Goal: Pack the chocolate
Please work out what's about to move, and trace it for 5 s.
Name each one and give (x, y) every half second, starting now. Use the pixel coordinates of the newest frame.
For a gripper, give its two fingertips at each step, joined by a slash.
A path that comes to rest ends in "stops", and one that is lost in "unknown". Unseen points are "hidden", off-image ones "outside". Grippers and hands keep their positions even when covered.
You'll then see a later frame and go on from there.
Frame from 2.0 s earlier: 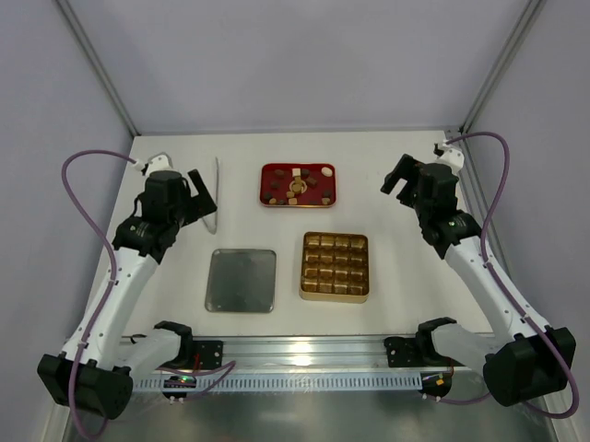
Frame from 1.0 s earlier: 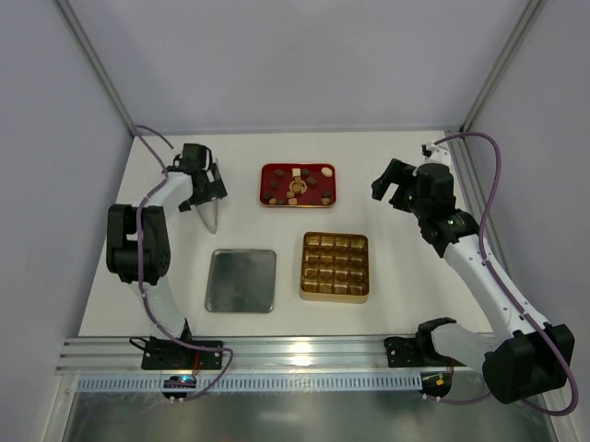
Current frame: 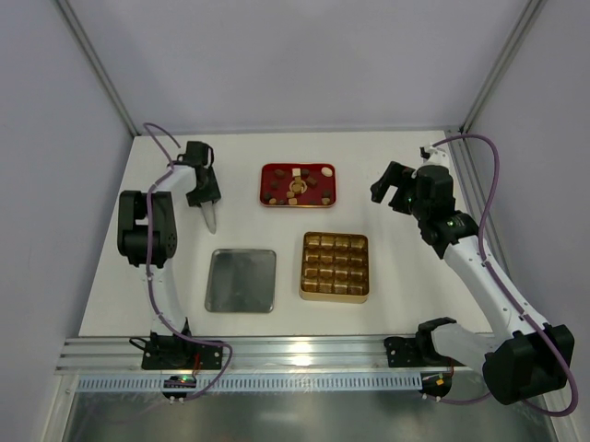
metal tongs: (207, 196) (216, 186) (225, 176) (265, 183) (284, 187) (285, 189) (286, 189) (286, 186) (287, 185) (289, 189) (288, 193)
robot's left gripper: (200, 205)/(214, 201) (197, 182)/(209, 178) (225, 182)/(236, 181) (267, 182)/(279, 183) (279, 191)/(291, 193) (280, 196)/(292, 198) (281, 197)/(291, 199) (284, 184)/(293, 186) (283, 186)/(292, 188) (283, 192)/(295, 196) (285, 197)/(296, 201)

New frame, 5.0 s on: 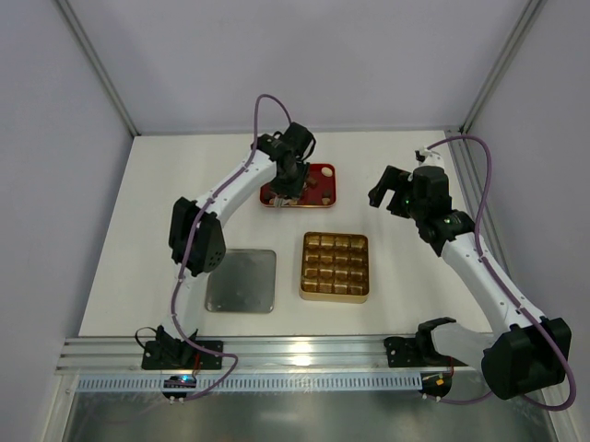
metal tongs: (289, 192) (288, 195) (289, 187) (289, 195) (294, 218) (296, 237) (297, 242) (298, 243) (297, 223) (280, 193) (281, 189)
robot's left gripper: (284, 197)/(296, 200) (286, 200)/(295, 203) (289, 188)/(297, 190) (286, 201)/(294, 204) (289, 221)/(297, 224) (290, 242)/(297, 245) (291, 245)/(299, 249) (288, 245)/(300, 250) (289, 219)/(302, 223) (271, 199)/(282, 202) (275, 195)/(285, 198)

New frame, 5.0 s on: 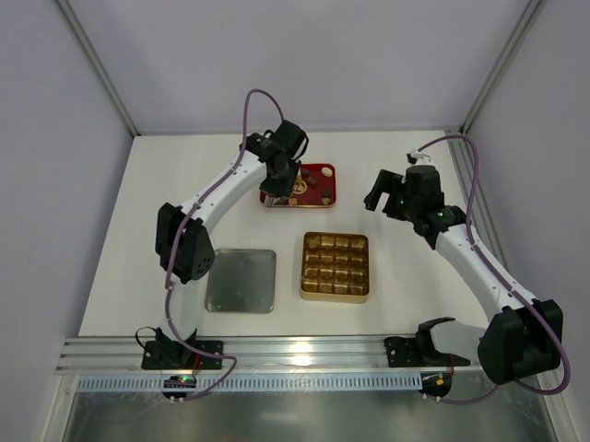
metal tongs: (281, 189) (282, 190) (281, 190) (281, 195) (281, 188) (289, 192) (299, 208) (312, 237) (315, 244) (314, 232) (291, 197)
light brown chocolate: (297, 188) (297, 188) (297, 188) hidden hidden hidden hidden hidden hidden (328, 243) (328, 243)
robot's left gripper: (275, 195)/(285, 197) (275, 197)/(285, 201) (274, 198)/(283, 201) (272, 201)/(281, 204) (274, 197)/(280, 200) (277, 192)/(284, 194) (298, 214)/(304, 217) (308, 242)/(315, 245) (307, 245)/(317, 251) (307, 235)/(318, 240) (273, 190)/(285, 193)

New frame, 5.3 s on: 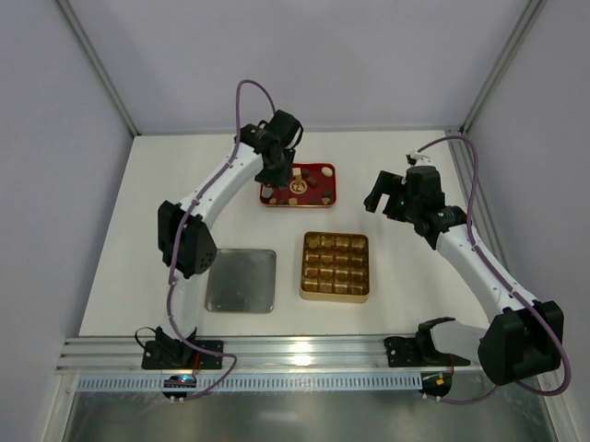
metal tongs: (278, 179) (276, 179) (273, 181) (271, 183) (271, 179) (272, 177) (276, 179) (293, 182) (310, 185) (318, 187) (317, 188)
robot's left gripper: (269, 185)/(281, 188) (263, 183)/(275, 185) (261, 190)/(272, 193) (263, 192)/(272, 194) (264, 189)/(272, 190) (264, 185)/(272, 186) (269, 187)/(280, 190) (297, 186)/(311, 190) (306, 188)/(319, 191) (309, 191)/(321, 195) (310, 191)/(320, 194)

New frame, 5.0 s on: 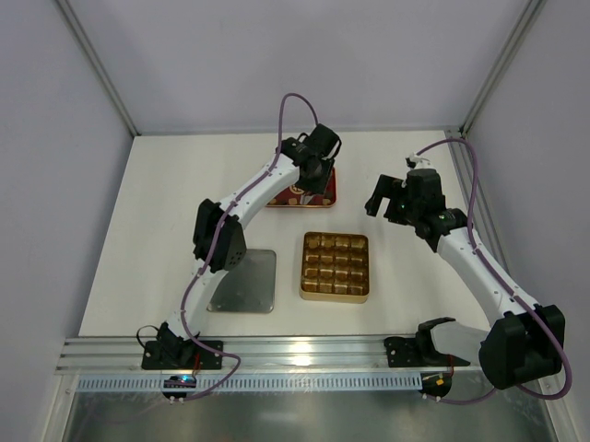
metal tongs: (317, 188) (313, 185) (312, 185) (311, 185) (311, 187) (311, 183) (310, 184) (307, 187) (306, 195) (314, 218) (326, 243)
robot's left gripper: (310, 191)/(320, 194) (307, 190)/(316, 192) (304, 191)/(313, 194) (304, 191)/(314, 195) (305, 192)/(313, 195) (305, 190)/(313, 192) (304, 183)/(311, 186) (301, 188)/(308, 191) (298, 200)/(306, 203) (310, 224)/(317, 227) (320, 246)/(328, 250)

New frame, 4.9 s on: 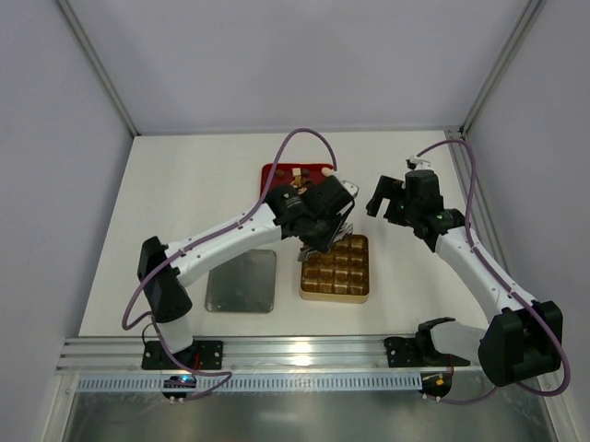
metal tongs: (325, 242) (326, 246) (326, 240) (282, 195) (277, 181) (283, 178) (286, 181) stops
robot's left gripper: (320, 243)/(327, 247) (319, 248)/(329, 253) (316, 239)/(328, 246) (272, 191)/(285, 194) (268, 186)/(280, 188) (279, 184)/(290, 186) (282, 186)/(292, 188) (285, 187)/(295, 189) stops

